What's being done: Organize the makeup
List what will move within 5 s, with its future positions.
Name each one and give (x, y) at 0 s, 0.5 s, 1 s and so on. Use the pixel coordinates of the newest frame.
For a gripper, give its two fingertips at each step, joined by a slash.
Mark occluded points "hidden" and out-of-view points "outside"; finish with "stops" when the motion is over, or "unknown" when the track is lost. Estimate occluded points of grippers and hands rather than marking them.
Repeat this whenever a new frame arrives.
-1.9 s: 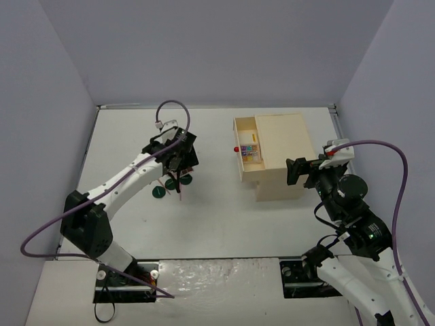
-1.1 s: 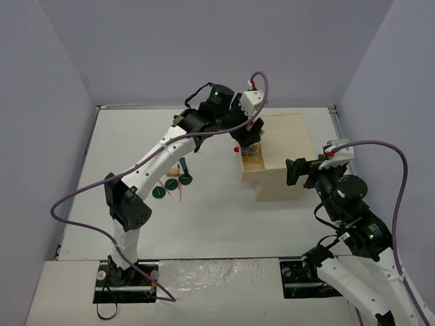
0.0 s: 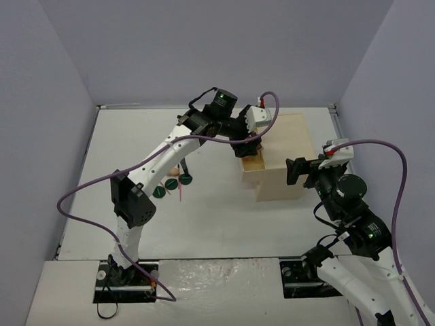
brown eyeshadow palette: (255, 149) (254, 151) (254, 163) (254, 163) (254, 163) (256, 162) (262, 161) hidden hidden hidden hidden
wide drawer with red knob: (250, 147) (250, 147) (250, 147) (250, 147) (250, 147) (253, 147) (259, 146) (273, 143) (271, 141) stops
robot's left gripper: (253, 136)/(258, 154) (254, 138)/(257, 158) (249, 133)/(255, 155) (206, 123)/(227, 138) (205, 140)/(225, 154) (227, 137)/(240, 155) (239, 136)/(249, 154) (252, 135)/(262, 152) (238, 132)/(254, 145) (223, 134)/(243, 139) (237, 158)/(257, 166)
robot's right gripper: (287, 159)/(318, 154) (287, 159)/(318, 154) (285, 159)/(316, 154) (274, 147)/(304, 142) (294, 120)/(320, 122) (283, 130)/(306, 132) (282, 128)/(304, 131) (280, 125)/(303, 129) (280, 128)/(304, 131) (282, 130)/(306, 130) (288, 119)/(315, 118)

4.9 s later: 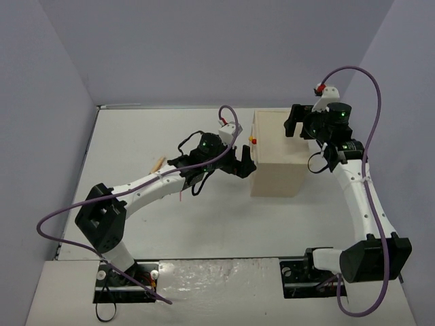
small drawer with yellow knob: (266, 139) (265, 141) (265, 141) (265, 141) (265, 141) (265, 141) (265, 141) (265, 141) (260, 141) (248, 142) (243, 143)
robot's left gripper: (236, 158)/(255, 166) (241, 161)/(261, 170) (218, 155)/(238, 156) (231, 144)/(241, 142) (244, 139)/(251, 139) (248, 143)/(253, 143) (251, 141)/(253, 141) (250, 141)/(252, 141) (246, 141)/(247, 141) (231, 142)/(233, 142) (225, 145)/(227, 145)
robot's right gripper: (285, 124)/(311, 123) (279, 123)/(306, 120) (270, 130)/(296, 125) (268, 131)/(293, 125) (265, 131)/(289, 124) (264, 130)/(288, 123) (262, 131)/(286, 124) (254, 134)/(278, 126) (258, 131)/(284, 125) stops

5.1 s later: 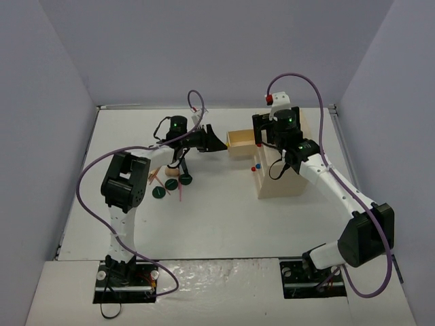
beige makeup sponge: (172, 171) (172, 171) (172, 171) (172, 171) (173, 166) (200, 148) (238, 129) hidden hidden (235, 141) (235, 141)
robot's left gripper: (223, 147)/(227, 147) (199, 140)/(214, 141) (161, 162)/(179, 160) (162, 170)/(171, 169) (169, 168)/(170, 168) (204, 131)/(206, 131) (235, 131)/(237, 131) (243, 131)/(249, 132) (229, 135)/(243, 136) (152, 173)/(167, 169) (149, 192)/(160, 187)
robot's right gripper: (260, 130)/(286, 125) (262, 128)/(289, 121) (266, 137)/(294, 130) (268, 138)/(296, 132) (268, 139)/(296, 132) (274, 137)/(304, 132) (279, 137)/(309, 134) stops

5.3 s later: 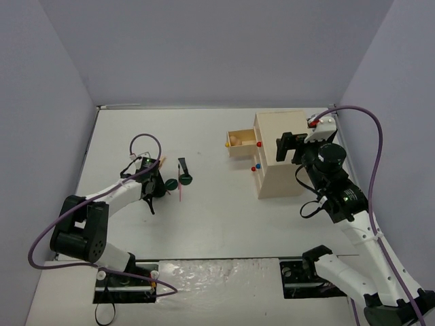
dark green round puff: (158, 192) (157, 192) (204, 153) (245, 133) (245, 136) (245, 140) stops
robot's left gripper: (152, 193)/(161, 190) (155, 194)/(156, 193) (200, 142)/(201, 142) (244, 133)/(245, 134) (239, 131)/(249, 136) (201, 144)/(214, 148) (163, 181)/(175, 180) (166, 184)/(176, 183) (168, 184)/(175, 183) (171, 176)/(173, 175) (172, 176)/(174, 176)

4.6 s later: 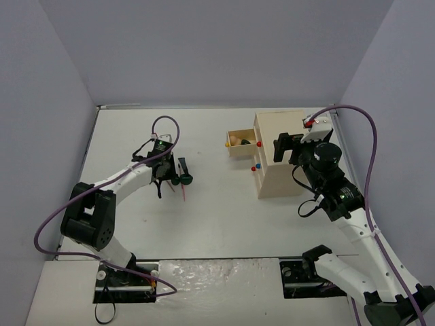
dark green round puff: (175, 180) (175, 180) (174, 158) (230, 124) (245, 133) (247, 138) (249, 143) stops
dark green round puff: (186, 179) (186, 179) (186, 179) (186, 179) (186, 179) (186, 179) (186, 179) (186, 179) (186, 179) (188, 172) (190, 163)
robot's left gripper: (171, 175)/(173, 175) (172, 176)/(174, 176) (171, 156)/(172, 156) (225, 123)/(226, 123) (242, 131)/(243, 132) (243, 131)/(249, 133) (202, 144)/(221, 148) (167, 182)/(181, 180) (176, 181)/(186, 179) (181, 179)/(184, 178) (181, 177)/(182, 176)

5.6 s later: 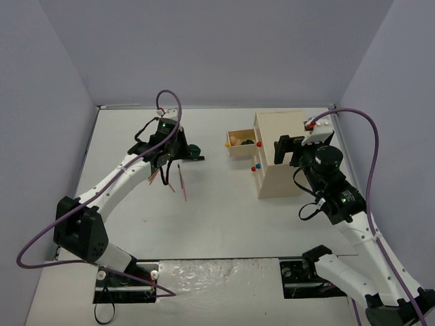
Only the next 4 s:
small drawer with yellow knob: (243, 143) (243, 143) (243, 143) (243, 143) (243, 143) (243, 142) (245, 142) (257, 140) (265, 139)
beige makeup sponge: (235, 141) (235, 141) (235, 141) hidden (235, 141) (235, 140) (237, 140) (250, 138) hidden
dark green round puff: (193, 151) (231, 124) (244, 134) (242, 141) (242, 141) (242, 141) (244, 141) hidden hidden
robot's left gripper: (189, 151)/(190, 150) (227, 123)/(229, 123) (240, 134)/(242, 134) (234, 134)/(244, 137) (203, 130)/(223, 135) (207, 141)/(224, 152) (217, 133)/(231, 147) (229, 130)/(242, 144) (241, 130)/(254, 145)
robot's right gripper: (276, 142)/(305, 138) (277, 142)/(306, 138) (278, 141)/(308, 138) (277, 141)/(306, 138) (292, 124)/(320, 126) (287, 126)/(311, 129) (284, 128)/(307, 130) stops

